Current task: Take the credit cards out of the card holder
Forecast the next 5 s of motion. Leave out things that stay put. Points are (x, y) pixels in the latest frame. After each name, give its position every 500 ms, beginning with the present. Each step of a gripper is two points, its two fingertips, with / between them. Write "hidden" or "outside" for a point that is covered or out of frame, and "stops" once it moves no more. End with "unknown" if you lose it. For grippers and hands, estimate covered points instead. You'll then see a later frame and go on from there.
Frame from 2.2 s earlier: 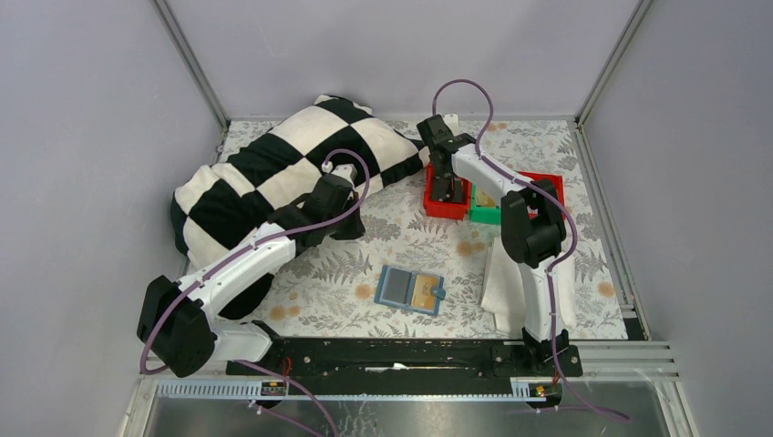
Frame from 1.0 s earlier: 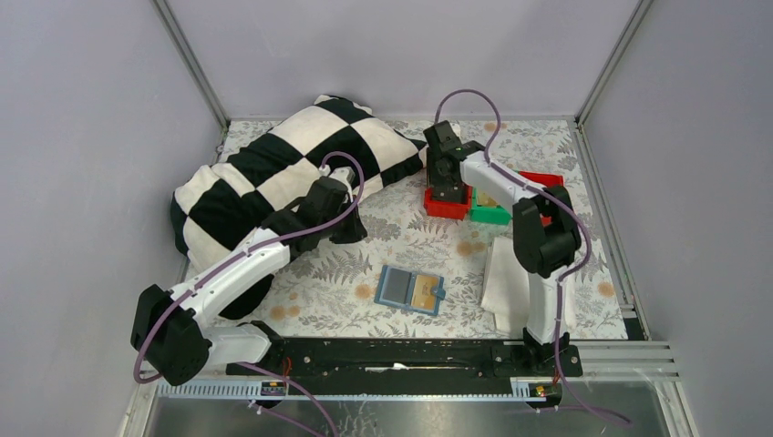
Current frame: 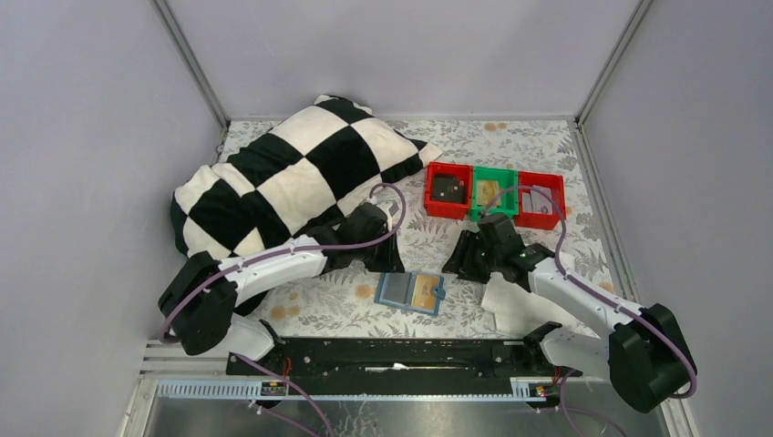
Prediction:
robot's left gripper: (403, 269)/(403, 269) (404, 277)/(404, 277) (407, 283)/(414, 282) stops
robot's right gripper: (442, 269)/(456, 274) (418, 275)/(429, 279) (428, 283)/(437, 286) (419, 278)/(427, 280) (425, 288)/(434, 290) stops

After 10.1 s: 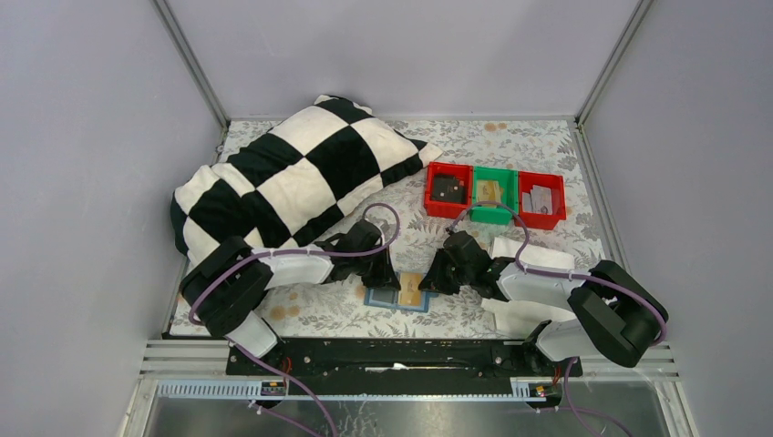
blue card holder: (399, 291) (399, 291) (398, 291) (396, 291) (394, 291) (392, 291) (387, 289) stops
gold credit card: (411, 290) (411, 290) (410, 290) (407, 290) (405, 290) (404, 289) (399, 288) (392, 287) (385, 287) (375, 282) (376, 271)
robot's left gripper: (400, 287)/(400, 287) (388, 283)/(388, 283) (393, 286)/(398, 286) (393, 285)/(402, 284) (392, 285)/(404, 284) (396, 287)/(396, 287) (388, 284)/(388, 284) (382, 284)/(382, 284) (378, 284)/(378, 284) (362, 279)/(362, 279) (366, 260)/(366, 260)
robot's right gripper: (420, 287)/(421, 287) (420, 287)/(421, 287) (419, 287)/(421, 288) (415, 288)/(417, 289) (415, 288)/(417, 289) (415, 288)/(417, 289) (416, 289)/(417, 289) (417, 290)/(418, 290) (419, 289)/(419, 289) (422, 287)/(425, 288) (402, 263)/(418, 266)

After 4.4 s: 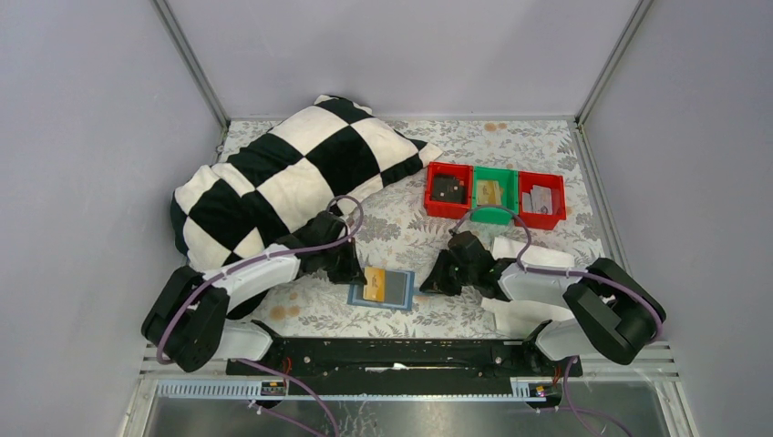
gold credit card: (374, 284) (376, 273) (381, 263) (388, 257) (405, 244) (468, 198) (499, 178) (494, 188) (489, 193) stops
robot's left gripper: (365, 281)/(365, 281) (364, 262)/(364, 262) (373, 258)/(373, 258) (378, 252)/(378, 252) (367, 251)/(386, 249) (353, 234)/(380, 232) (346, 231)/(375, 230) (354, 226)/(381, 223) (356, 233)/(382, 228) (351, 279)/(376, 271) (362, 283)/(385, 274)
robot's right gripper: (422, 288)/(423, 288) (409, 267)/(424, 270) (389, 261)/(398, 267) (387, 257)/(389, 261) (406, 241)/(406, 241) (482, 183)/(482, 183) (500, 181)/(500, 181) (491, 191)/(491, 192) (494, 170)/(509, 175) (425, 231)/(440, 234) (430, 266)/(447, 270)

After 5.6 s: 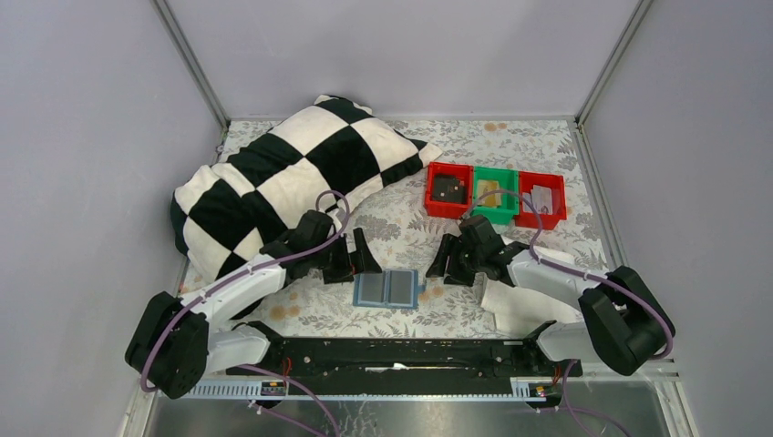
blue card holder: (386, 289) (386, 289) (388, 289) (395, 289) (395, 289) (395, 289) (395, 289) (397, 289) stops
robot's left gripper: (354, 278)/(380, 269) (357, 282)/(383, 275) (360, 283)/(386, 276) (370, 282)/(394, 274) (372, 274)/(397, 266) (367, 278)/(393, 270) (370, 281)/(396, 273) (368, 282)/(395, 276) (373, 284)/(399, 278) (388, 278)/(412, 272) (403, 282)/(425, 276)

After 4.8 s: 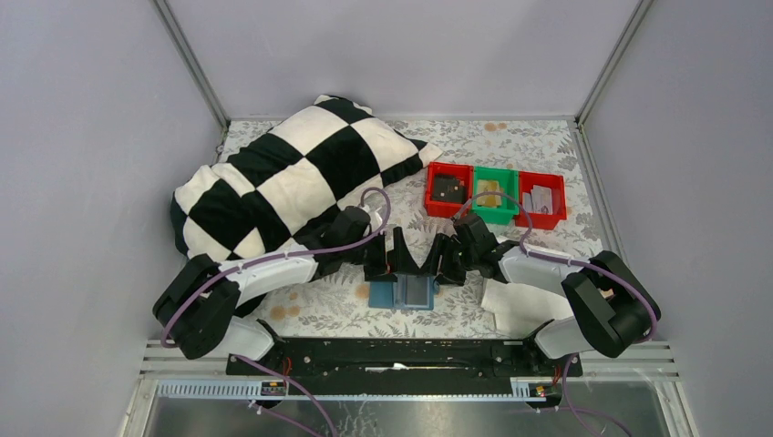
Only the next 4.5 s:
robot's left gripper: (398, 278)/(421, 272) (404, 280)/(427, 275) (385, 260)/(408, 252) (374, 262)/(399, 255) (366, 260)/(392, 252) (360, 258)/(386, 249) (361, 260)/(387, 251) (358, 259)/(385, 251) (343, 247)/(370, 238) (344, 248)/(370, 240)
robot's right gripper: (418, 274)/(433, 280) (426, 276)/(442, 282) (433, 273)/(448, 276) (408, 280)/(422, 283) (400, 282)/(414, 285) (404, 281)/(418, 285) (406, 283)/(421, 286) (400, 281)/(414, 284) (367, 280)/(381, 281) (366, 277)/(380, 278)

